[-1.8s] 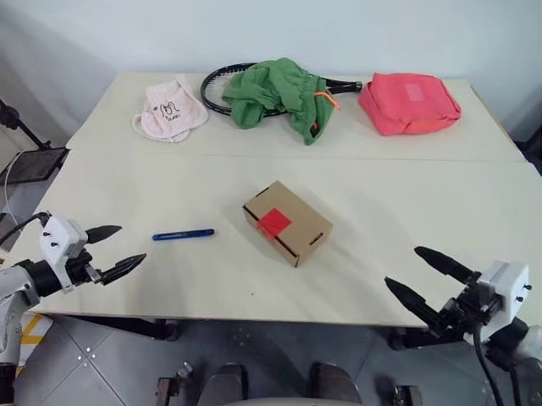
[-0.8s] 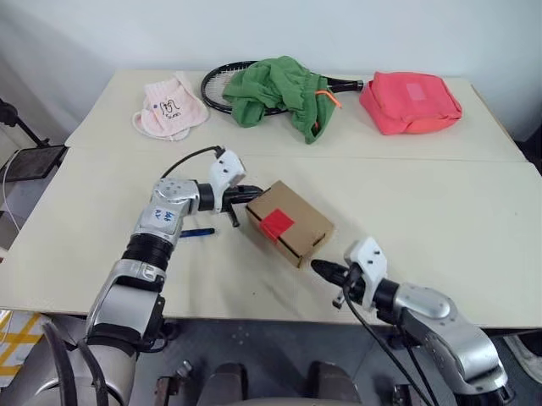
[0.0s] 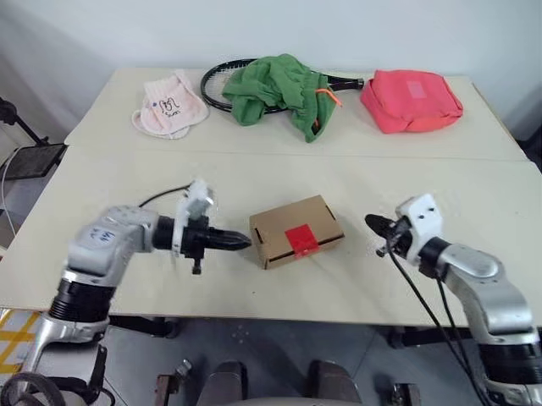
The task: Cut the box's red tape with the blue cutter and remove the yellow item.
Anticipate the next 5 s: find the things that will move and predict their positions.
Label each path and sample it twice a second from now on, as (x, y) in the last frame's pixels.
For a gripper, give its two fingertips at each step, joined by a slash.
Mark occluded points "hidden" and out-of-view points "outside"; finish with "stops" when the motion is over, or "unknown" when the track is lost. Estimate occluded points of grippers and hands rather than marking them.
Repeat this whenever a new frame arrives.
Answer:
left gripper: (251, 240)/(251, 244) (263, 200)/(263, 204) (257, 249)/(257, 252) (272, 269)/(272, 272) (271, 254)/(271, 257) (270, 247)/(270, 250) (247, 241)/(249, 246) (146, 225)/(159, 241) (118, 222)/(133, 252) (164, 217)/(171, 246) (172, 227)/(174, 240)
right gripper: (367, 217)/(365, 220) (310, 269)/(309, 272) (320, 239)/(319, 242) (314, 224)/(314, 227) (316, 221)/(316, 225) (317, 218)/(316, 221) (334, 210)/(332, 216) (358, 203)/(350, 234) (347, 210)/(334, 265) (350, 216)/(333, 270) (352, 217)/(334, 271)

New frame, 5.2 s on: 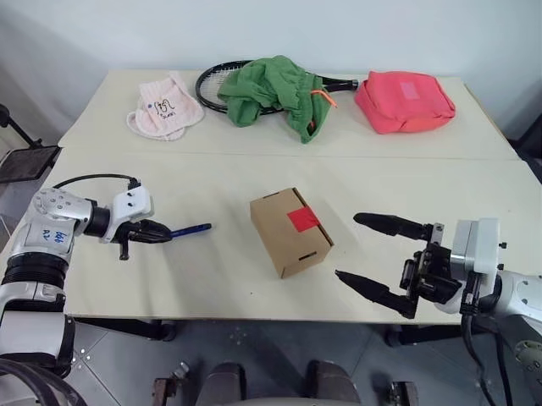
blue cutter: (180, 233) (238, 276) (292, 292) (294, 291) (294, 291) (293, 290) (288, 292) (314, 276) (324, 270) (322, 268) (320, 267)
left gripper: (172, 233)/(172, 238) (229, 271)/(229, 278) (283, 290)/(282, 294) (285, 290)/(284, 294) (284, 289)/(283, 293) (283, 288)/(282, 293) (277, 289)/(276, 294) (307, 271)/(304, 277) (320, 265)/(317, 271) (317, 263)/(315, 269) (316, 260)/(313, 268)
right gripper: (353, 217)/(335, 271) (364, 271)/(353, 323) (354, 306)/(353, 310) (321, 294)/(321, 298) (302, 289)/(301, 294) (285, 286)/(285, 290) (316, 275)/(314, 283) (335, 269)/(324, 282) (328, 264)/(315, 273) (313, 264)/(305, 276) (306, 265)/(304, 270)

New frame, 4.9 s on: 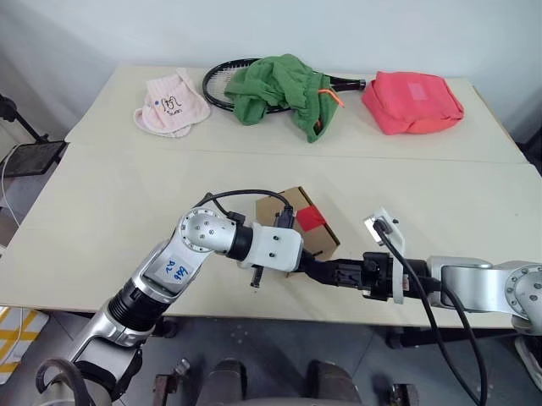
cardboard box with red tape: (292, 231) (292, 231) (292, 231) (303, 231) stops
blue cutter: (321, 267) (318, 265) (315, 262) (381, 239) (391, 243) (358, 211) (341, 206) (335, 202) (332, 188) stops
left gripper: (316, 261)/(313, 267) (315, 256)/(312, 272) (314, 251)/(310, 276) (260, 200)/(263, 222) (277, 203)/(279, 209) (289, 210)/(289, 213) (293, 212)/(293, 215) stops
right gripper: (305, 265)/(303, 270) (309, 264)/(308, 269) (313, 264)/(313, 268) (385, 247)/(383, 251) (395, 252)/(393, 256) (358, 218)/(357, 222) (340, 211)/(339, 215) (333, 206)/(332, 210) (330, 194)/(329, 198) stops

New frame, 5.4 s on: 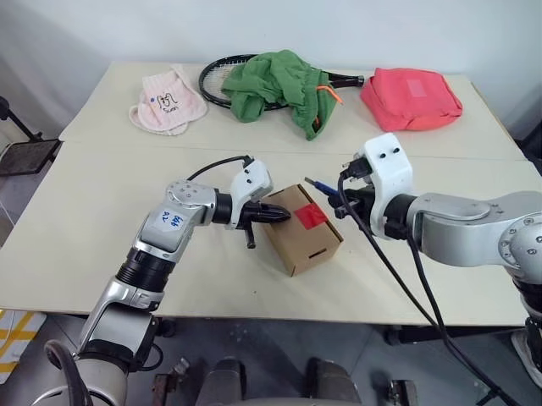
blue cutter: (331, 192) (327, 210) (334, 223) (341, 223) (342, 219) (343, 219) (346, 219) (345, 217) (343, 218) (353, 226) (357, 232)
left gripper: (291, 214)/(291, 217) (291, 214)/(291, 217) (293, 216)/(293, 219) (298, 219)/(298, 223) (302, 221)/(302, 225) (306, 221)/(306, 224) (310, 220)/(310, 224) stops
right gripper: (329, 198)/(328, 202) (326, 216)/(325, 220) (329, 239)/(329, 243) (341, 239)/(340, 243) (343, 235)/(343, 239) (344, 238)/(344, 242) (350, 242)/(350, 245) (349, 239)/(350, 243) (345, 240)/(346, 244) (359, 253)/(359, 256) (364, 261)/(364, 265)

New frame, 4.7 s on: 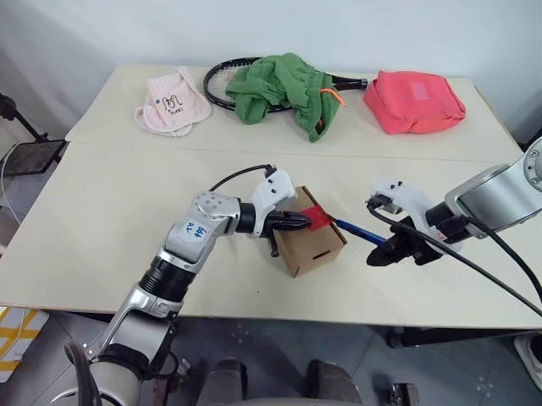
cardboard box with red tape: (303, 231) (303, 231) (301, 231) (301, 231) (301, 231) (301, 231) (301, 231) (300, 231) (297, 231) (298, 231) (293, 240)
blue cutter: (359, 232) (355, 233) (335, 220) (356, 232) (376, 251) (408, 211) (463, 226) (434, 239) stops
left gripper: (312, 220)/(312, 223) (310, 220)/(310, 223) (308, 219)/(308, 222) (311, 220)/(311, 223) (312, 220)/(312, 223) (302, 221)/(302, 225) (290, 219)/(290, 222) (280, 218)/(280, 221) (244, 216)/(244, 219) (268, 232)/(268, 235) (258, 239)/(258, 242)
right gripper: (367, 260)/(368, 263) (362, 262)/(362, 266) (339, 244)/(340, 248) (362, 260)/(363, 263) (386, 282)/(387, 285) (403, 244)/(403, 247) (455, 246)/(450, 250) (451, 241)/(431, 247) (378, 223)/(374, 231) (334, 235)/(333, 239) (328, 255)/(327, 258)

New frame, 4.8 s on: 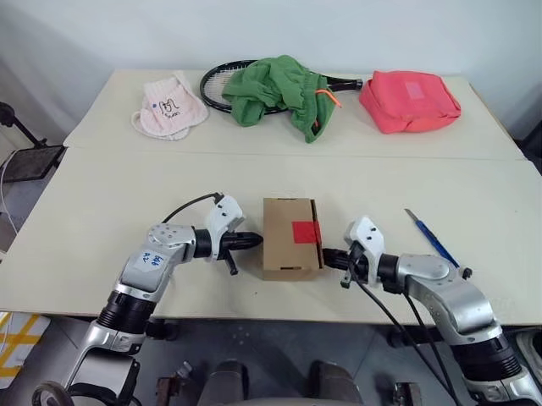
cardboard box with red tape: (292, 239) (295, 240) (294, 240) (293, 239) (295, 240) (298, 241) (302, 241) (305, 241) (305, 241) (303, 241) (300, 241)
left gripper: (263, 238)/(263, 241) (251, 240)/(251, 244) (268, 235)/(268, 238) (285, 229)/(285, 233) (291, 231)/(291, 235) stops
right gripper: (321, 253)/(320, 256) (338, 257)/(337, 261) (326, 244)/(326, 247) (314, 231)/(314, 234) (318, 233)/(318, 236) (323, 235)/(323, 238) (337, 243)/(337, 246) (353, 246)/(353, 250) (339, 242)/(339, 246) (325, 242)/(325, 245) (320, 246)/(320, 249)

